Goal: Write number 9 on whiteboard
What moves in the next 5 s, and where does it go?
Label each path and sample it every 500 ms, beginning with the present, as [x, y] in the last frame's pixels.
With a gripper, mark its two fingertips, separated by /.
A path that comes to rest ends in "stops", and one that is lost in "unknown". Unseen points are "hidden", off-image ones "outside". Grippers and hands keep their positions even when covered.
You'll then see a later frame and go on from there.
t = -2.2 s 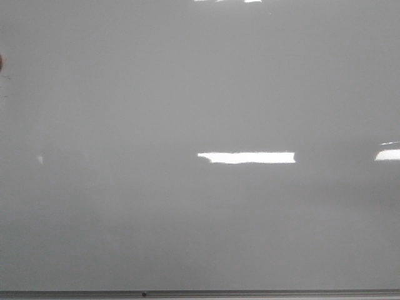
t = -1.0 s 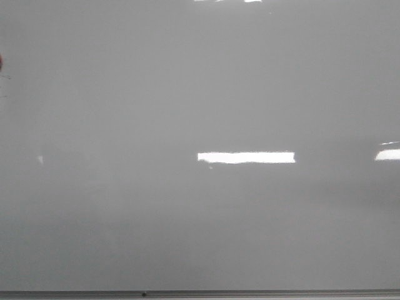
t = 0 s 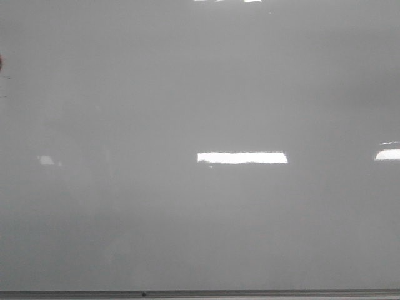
black marker with taped red magnet: [1, 62] [1, 62] [1, 62] [1, 62] [1, 62] hidden hidden hidden [24, 28] [67, 38] [142, 57]
left gripper: outside outside outside outside outside [2, 86]/[1, 56] [1, 86]/[1, 57] [0, 85]/[1, 58] [4, 75]/[3, 59] [34, 99]/[39, 78] [86, 141]/[101, 111]

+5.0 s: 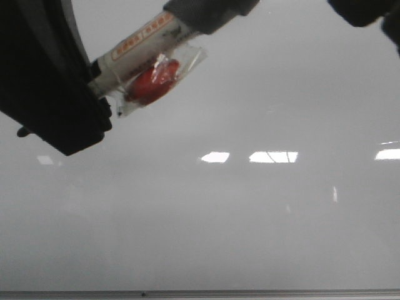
black marker with taped red magnet: [145, 58] [146, 58] [191, 49] [264, 34] [336, 19] [314, 19] [270, 22] [228, 47] [245, 66] [254, 85] [269, 87]
right gripper: [392, 39]/[353, 19] [264, 46]/[235, 24] outside outside outside outside [286, 21]/[279, 9] [241, 48]/[238, 36] [256, 73]/[262, 69] [266, 96]/[279, 95] [309, 97]/[311, 87]

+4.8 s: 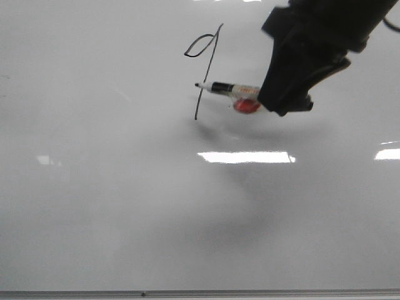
black marker with taped red magnet: [252, 96] [295, 74] [291, 66] [290, 64] [199, 41] hidden hidden hidden [1, 53] stops
left gripper: outside outside [262, 76]/[249, 62] [266, 84]/[248, 78] [168, 58]/[149, 54] outside outside [11, 89]/[14, 65] outside outside outside
right gripper: [269, 106]/[283, 105] [371, 82]/[356, 59] [372, 74]/[356, 54] [373, 72]/[356, 52] outside outside outside outside outside outside outside

